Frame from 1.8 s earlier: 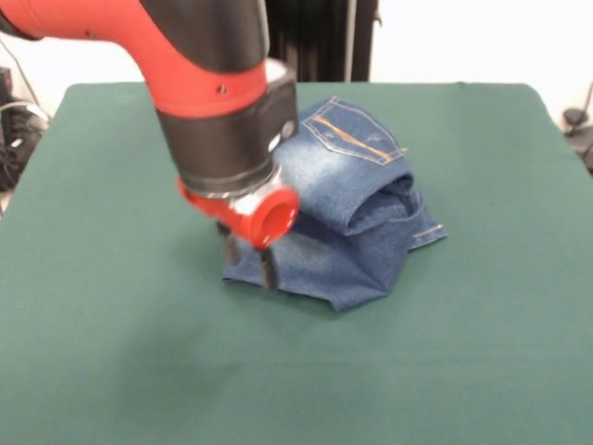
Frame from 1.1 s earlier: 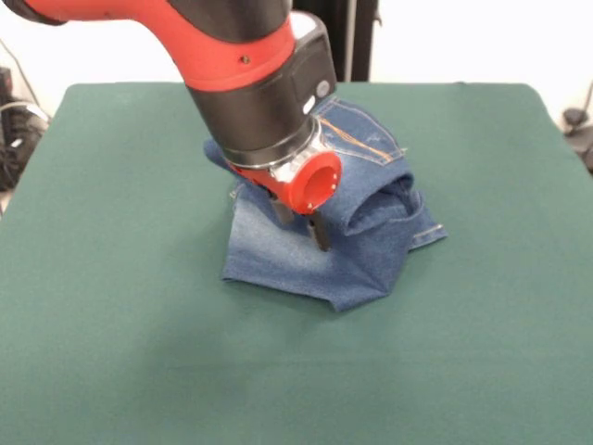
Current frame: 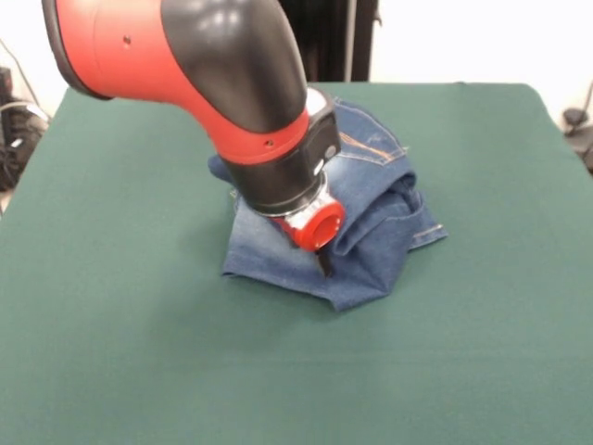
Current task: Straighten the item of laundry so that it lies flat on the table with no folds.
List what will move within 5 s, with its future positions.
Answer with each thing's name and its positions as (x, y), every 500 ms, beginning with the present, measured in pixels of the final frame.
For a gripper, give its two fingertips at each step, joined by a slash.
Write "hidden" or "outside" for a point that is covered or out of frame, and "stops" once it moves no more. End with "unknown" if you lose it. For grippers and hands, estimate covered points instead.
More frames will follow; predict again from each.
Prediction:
blue denim jeans: (325, 208) (324, 209) (325, 210) (323, 213) (281, 289) (230, 331) (218, 350) (219, 353) (222, 354) (243, 328) (233, 338)
gripper: (322, 265)/(299, 245) (316, 280)/(293, 260) (294, 267)/(291, 265) (288, 273)/(288, 273) (224, 349)/(224, 349) (158, 380)/(158, 380) (122, 393)/(120, 391) (129, 398)/(99, 378) (173, 363)/(148, 340) (294, 250)/(266, 226) (343, 220)/(313, 197)

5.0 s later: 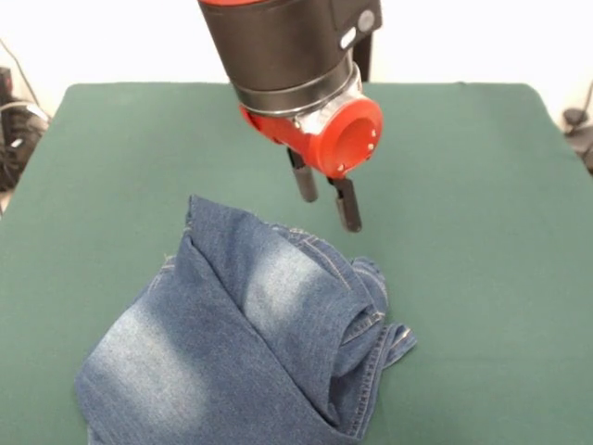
blue denim jeans: (233, 338) (233, 338) (233, 339) (233, 337) (234, 336) (234, 342) (237, 341) (244, 333) (258, 315) (280, 286) (302, 248)
gripper: (344, 221)/(313, 197) (308, 264)/(279, 239) (293, 280)/(264, 256) (302, 264)/(275, 240) (313, 270)/(287, 245) (301, 321)/(278, 299) (289, 323)/(284, 318) (296, 292)/(291, 287) (323, 210)/(317, 206) (348, 170)/(343, 166) (375, 135)/(370, 131)

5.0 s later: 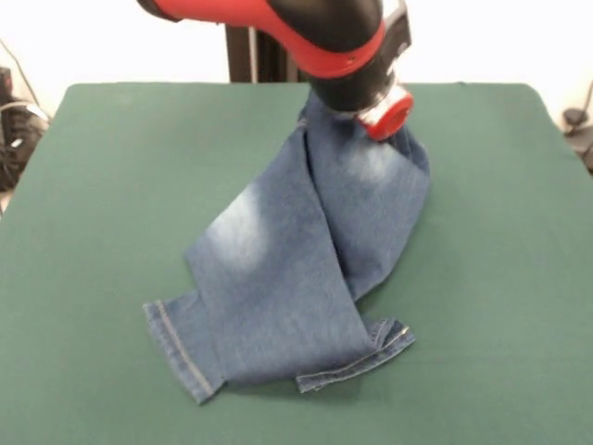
blue denim jeans: (302, 248) (334, 213) (338, 217) (341, 223) (341, 227) (340, 227) (338, 225) (337, 225) (334, 229) (330, 239) (326, 240)
gripper: (378, 130)/(373, 126) (405, 70)/(400, 66) (406, 62)/(401, 59) (400, 114)/(377, 95) (386, 122)/(365, 103) (323, 170)/(300, 152) (262, 253)/(233, 237) (261, 254)/(230, 240) (246, 269)/(214, 254) (211, 288)/(181, 272) (173, 288)/(173, 288)

